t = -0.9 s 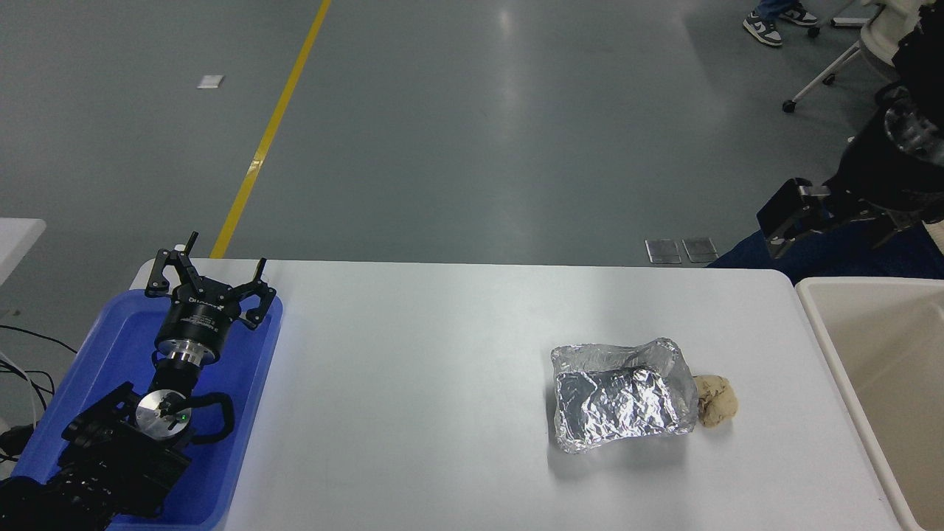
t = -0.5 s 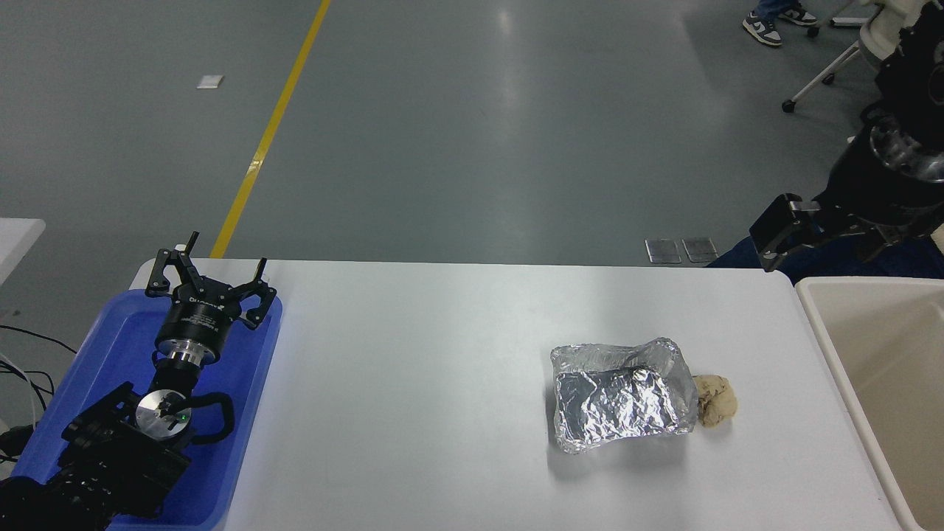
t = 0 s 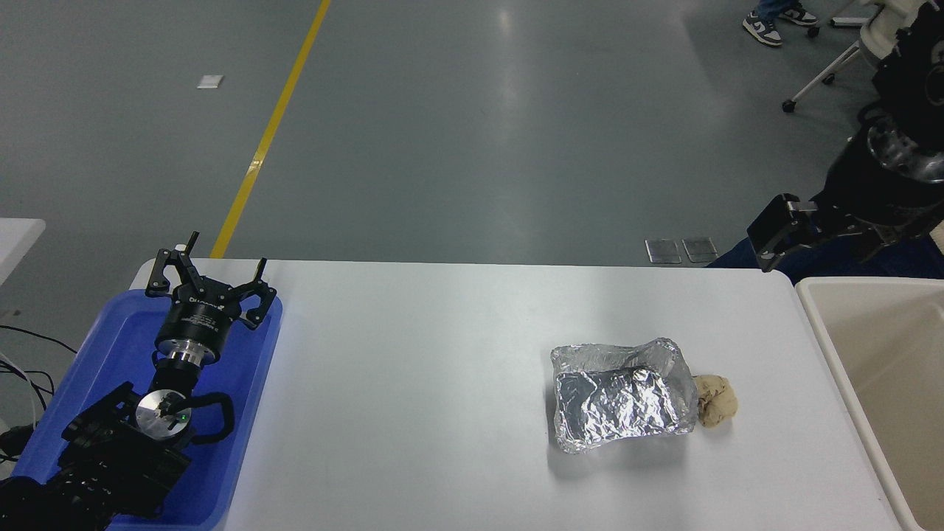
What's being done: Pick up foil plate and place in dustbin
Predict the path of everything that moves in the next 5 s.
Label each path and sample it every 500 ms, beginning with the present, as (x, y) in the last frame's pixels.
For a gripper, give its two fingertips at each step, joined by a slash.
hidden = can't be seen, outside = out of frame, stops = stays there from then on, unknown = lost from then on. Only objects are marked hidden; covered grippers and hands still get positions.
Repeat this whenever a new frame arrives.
aluminium foil plate: (622, 394) (622, 394) (622, 394) (622, 394) (622, 394) (622, 394) (623, 393) (623, 397) (621, 398) (633, 376) (669, 333)
robot's right gripper: (769, 261)/(857, 252) (764, 265)/(851, 256) (734, 297)/(814, 289) (697, 360)/(766, 355) (672, 361)/(731, 357) (655, 375)/(709, 366) (673, 379)/(673, 379) (678, 379)/(678, 379) (684, 370)/(684, 370) (694, 357)/(694, 357) (749, 286)/(749, 286)

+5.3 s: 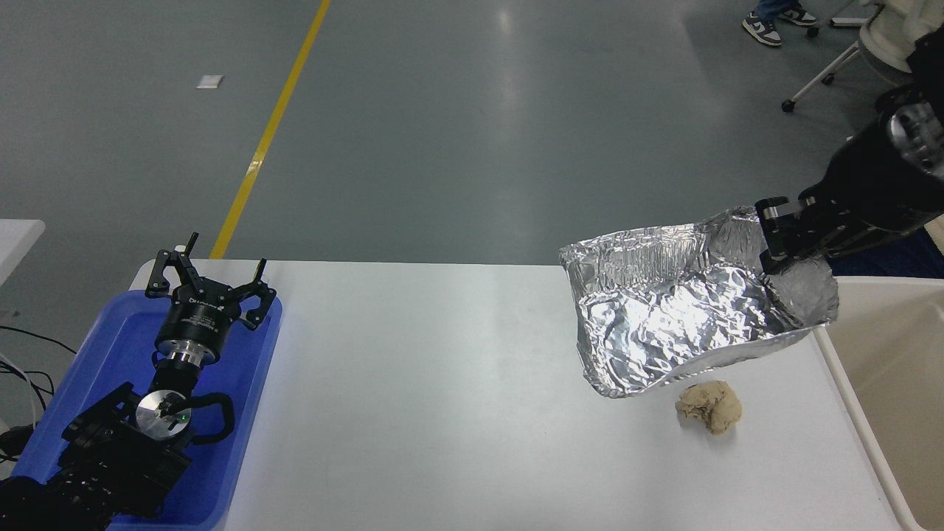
aluminium foil plate: (693, 301) (796, 289) (941, 289) (943, 321) (943, 338) (943, 353) (943, 376) hidden hidden hidden hidden
robot's right gripper: (774, 260)/(774, 260) (888, 273)/(888, 273) outside outside outside outside outside outside outside outside (863, 411)/outside

